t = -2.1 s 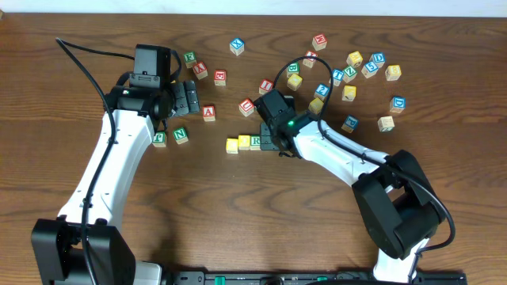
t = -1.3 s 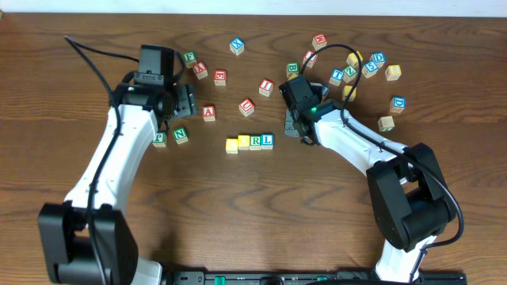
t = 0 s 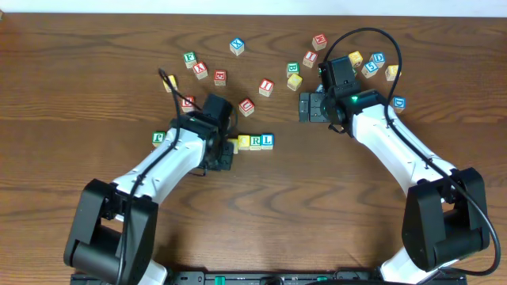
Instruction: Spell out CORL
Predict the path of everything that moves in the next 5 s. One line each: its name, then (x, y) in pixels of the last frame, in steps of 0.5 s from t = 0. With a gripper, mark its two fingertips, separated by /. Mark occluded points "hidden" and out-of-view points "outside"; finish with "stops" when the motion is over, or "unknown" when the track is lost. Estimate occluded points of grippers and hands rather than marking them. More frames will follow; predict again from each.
robot's left gripper: (216, 161)/(217, 162) (221, 160)/(222, 160) (225, 157)/(227, 157) (231, 152)/(232, 153) (231, 151)/(233, 151) (232, 150)/(233, 150) (230, 154)/(231, 154) (222, 135)/(223, 135) (208, 125)/(210, 125) (205, 125)/(209, 126) (204, 124)/(205, 125)
robot's right gripper: (304, 106)/(341, 107) (305, 108)/(341, 108) (305, 108)/(341, 108) (305, 108)/(341, 109) (305, 108)/(341, 109) (305, 109)/(341, 109) (305, 109)/(341, 109) (305, 109)/(342, 109) (307, 109)/(344, 108) (307, 109)/(344, 108) (323, 107)/(323, 107)

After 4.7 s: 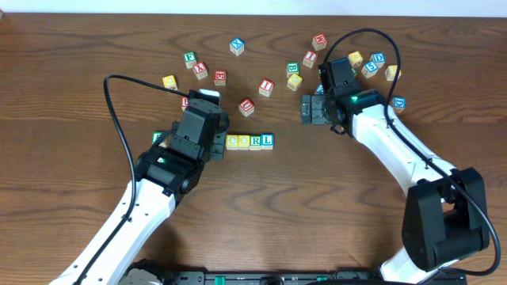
robot's left gripper: (204, 125)/(206, 125) (202, 124)/(203, 124) (198, 123)/(200, 123) (197, 123)/(199, 123) (198, 123)/(199, 123) (193, 119)/(195, 119) (171, 105)/(211, 108) (170, 98)/(213, 100) stops
robot's right gripper: (307, 109)/(344, 108) (307, 105)/(307, 105) (281, 124)/(281, 124) (273, 127)/(273, 127) (268, 130)/(268, 130) (291, 103)/(292, 103) (290, 83)/(331, 77) (296, 83)/(338, 75) stops

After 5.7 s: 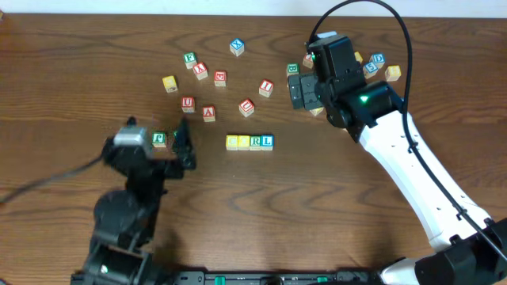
robot's left gripper: (135, 119)/(183, 119) (133, 149)/(177, 153) (145, 160)/(184, 163) stops
robot's right gripper: (296, 83)/(339, 75) (296, 83)/(339, 75) (296, 83)/(339, 75) (296, 83)/(339, 75) (296, 83)/(339, 75) (297, 82)/(339, 74) (304, 105)/(345, 88) (340, 157)/(382, 143) (355, 168)/(398, 158) (362, 165)/(406, 158) (367, 162)/(411, 160)

